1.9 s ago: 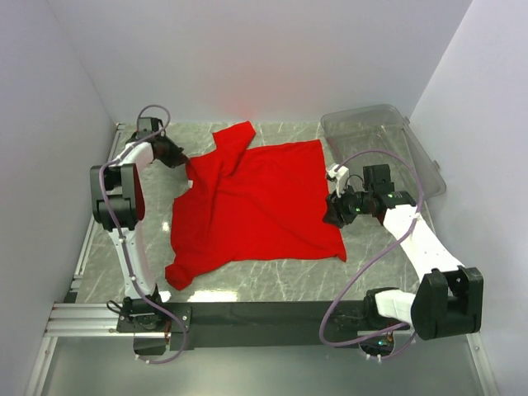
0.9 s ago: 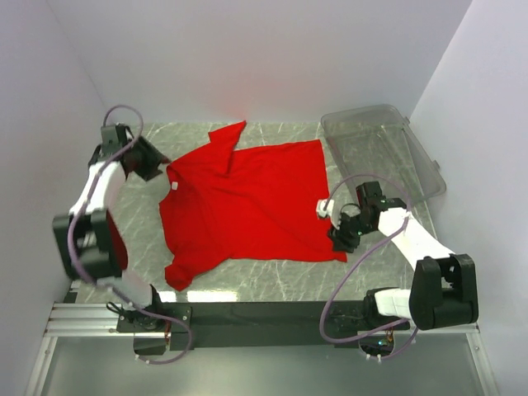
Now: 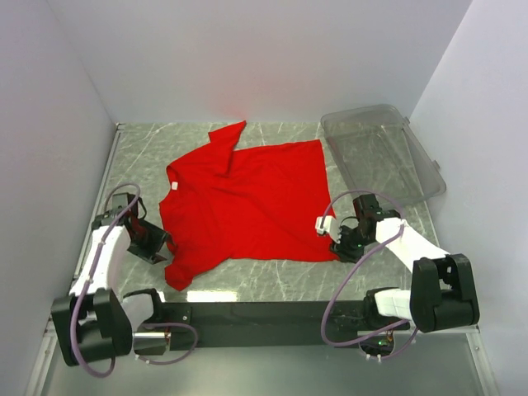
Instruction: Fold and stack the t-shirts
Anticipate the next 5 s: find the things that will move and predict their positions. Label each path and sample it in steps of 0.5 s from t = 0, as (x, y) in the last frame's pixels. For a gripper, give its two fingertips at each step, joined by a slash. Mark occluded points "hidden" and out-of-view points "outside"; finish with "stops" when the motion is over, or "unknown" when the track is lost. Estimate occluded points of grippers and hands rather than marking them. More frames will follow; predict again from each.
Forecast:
red t-shirt: (246, 205) (246, 205) (245, 205) (236, 196) (210, 165) (184, 182) (208, 213) (227, 203) (231, 190) stops
robot's left gripper: (166, 258)/(173, 246) (176, 260)/(181, 254) (175, 247)/(175, 247) (156, 208)/(156, 208) (97, 116)/(97, 116) outside (120, 110)/(120, 110) (168, 132)/(168, 132) (177, 117)/(177, 117) (181, 120)/(181, 120) (177, 119)/(177, 119)
robot's right gripper: (340, 260)/(341, 251) (339, 260)/(341, 250) (339, 253)/(339, 252) (338, 225)/(338, 225) (351, 151)/(351, 151) (402, 128)/(402, 128) (346, 142)/(346, 142) (327, 152)/(327, 152) (330, 122)/(330, 122) (328, 127)/(328, 127) (325, 131)/(325, 131)

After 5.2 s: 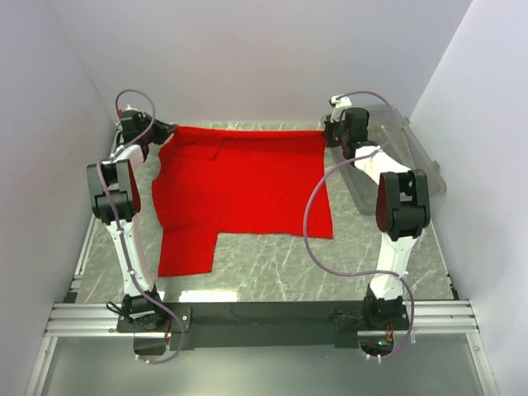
robot's left gripper: (175, 127)/(175, 127) (171, 131)/(171, 131) (171, 142)/(171, 142) (170, 151)/(170, 151) (170, 153)/(170, 153) (168, 137)/(168, 137) (169, 133)/(169, 133) (171, 141)/(171, 141) (169, 130)/(169, 130) (171, 128)/(171, 128) (170, 133)/(170, 133)
robot's right gripper: (324, 134)/(324, 134) (321, 143)/(321, 143) (323, 145)/(323, 145) (324, 159)/(324, 159) (325, 155)/(325, 155) (323, 132)/(323, 132) (322, 125)/(322, 125) (322, 125)/(322, 125) (323, 123)/(323, 123) (323, 121)/(323, 121) (324, 128)/(324, 128)

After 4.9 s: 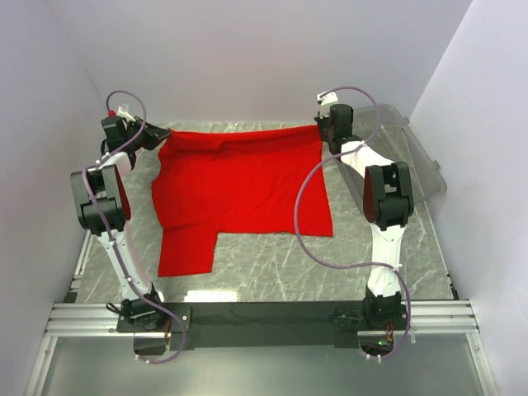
robot's left gripper: (170, 132)/(170, 132) (172, 146)/(172, 146) (171, 151)/(171, 151) (170, 154)/(170, 154) (168, 155)/(168, 155) (168, 156)/(168, 156) (168, 160)/(168, 160) (161, 162)/(168, 156) (134, 160)/(142, 151) (146, 211)/(152, 198) (158, 243)/(164, 232)
robot's right gripper: (324, 128)/(324, 128) (324, 136)/(324, 136) (324, 144)/(324, 144) (324, 146)/(324, 146) (320, 154)/(320, 154) (321, 156)/(321, 156) (320, 158)/(320, 158) (312, 164)/(318, 160) (308, 175)/(311, 169) (322, 222)/(323, 212) (329, 229)/(330, 220)

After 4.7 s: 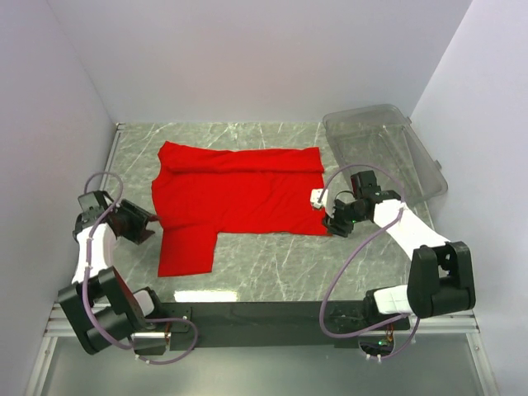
robot's left gripper: (154, 231)/(160, 218) (165, 250)/(172, 240) (158, 258)/(166, 248) (166, 264)/(167, 263) (168, 249)/(168, 249) (168, 246)/(169, 246) (155, 238)/(161, 232) (162, 231)/(168, 226) (167, 230)/(167, 230) (166, 216)/(166, 216) (168, 216)/(168, 216)
robot's right gripper: (327, 232)/(328, 222) (329, 230)/(330, 221) (327, 229)/(329, 220) (326, 228)/(328, 219) (325, 226)/(327, 218) (324, 223)/(326, 215) (324, 224)/(325, 216) (323, 223)/(325, 215) (323, 222)/(325, 214) (326, 230)/(326, 221) (327, 240)/(326, 232)

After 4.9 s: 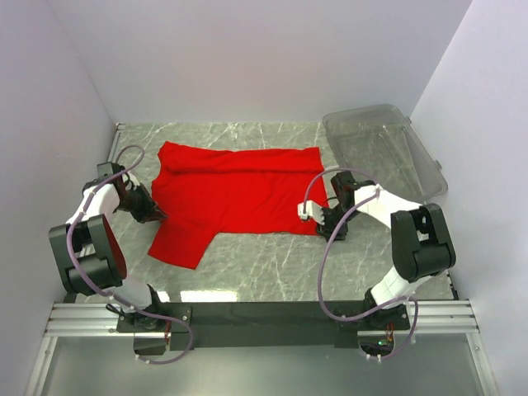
red t-shirt: (231, 196) (230, 196) (231, 189) (233, 178) (233, 175) stops
robot's left gripper: (167, 216)/(167, 216) (167, 216)/(167, 216) (159, 208)/(159, 208) (155, 182)/(155, 182) (159, 173)/(159, 173) (168, 168)/(168, 168) (168, 162)/(168, 162) (170, 165)/(170, 165) (169, 162)/(169, 162) (170, 164)/(170, 164) (166, 159)/(169, 153)
robot's right gripper: (327, 241)/(326, 233) (326, 231)/(326, 231) (331, 214)/(331, 214) (327, 189)/(327, 189) (324, 172)/(324, 172) (319, 170)/(319, 170) (321, 172)/(321, 172) (320, 168)/(320, 168) (322, 167)/(322, 167) (322, 167)/(322, 167) (319, 166)/(323, 161)

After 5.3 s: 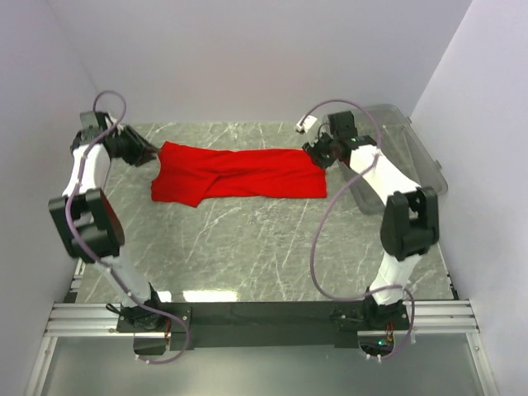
robot's left gripper: (157, 157)/(161, 151) (181, 206)/(185, 200) (187, 206)/(192, 200) (192, 201)/(192, 201) (188, 177)/(188, 177) (186, 148)/(186, 148) (199, 152)/(199, 152) (185, 142)/(191, 136) (148, 170)/(159, 158) (160, 188)/(170, 178) (157, 185)/(166, 178)
robot's right gripper: (313, 163)/(317, 158) (309, 188)/(313, 183) stops

